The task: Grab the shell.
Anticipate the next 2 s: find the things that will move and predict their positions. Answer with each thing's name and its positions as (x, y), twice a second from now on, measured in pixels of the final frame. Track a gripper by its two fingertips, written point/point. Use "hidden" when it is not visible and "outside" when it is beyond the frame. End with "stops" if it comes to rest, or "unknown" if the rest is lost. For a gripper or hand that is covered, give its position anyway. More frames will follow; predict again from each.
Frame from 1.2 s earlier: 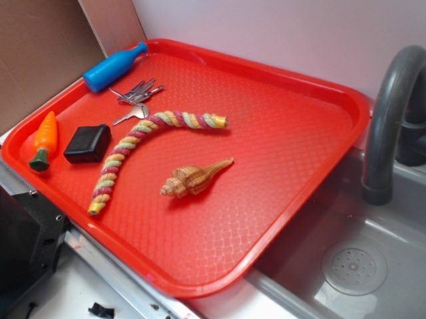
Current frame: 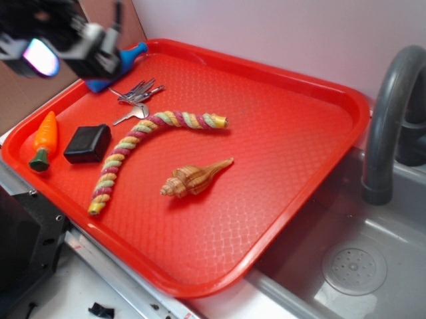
tan spiral seashell: (193, 179) (193, 179) (193, 179) (185, 178) (162, 136)
robot's right gripper: (55, 67)/(104, 65) (151, 127)/(200, 137) (179, 170)/(222, 190) (188, 183)/(222, 201) (161, 144)/(197, 160)

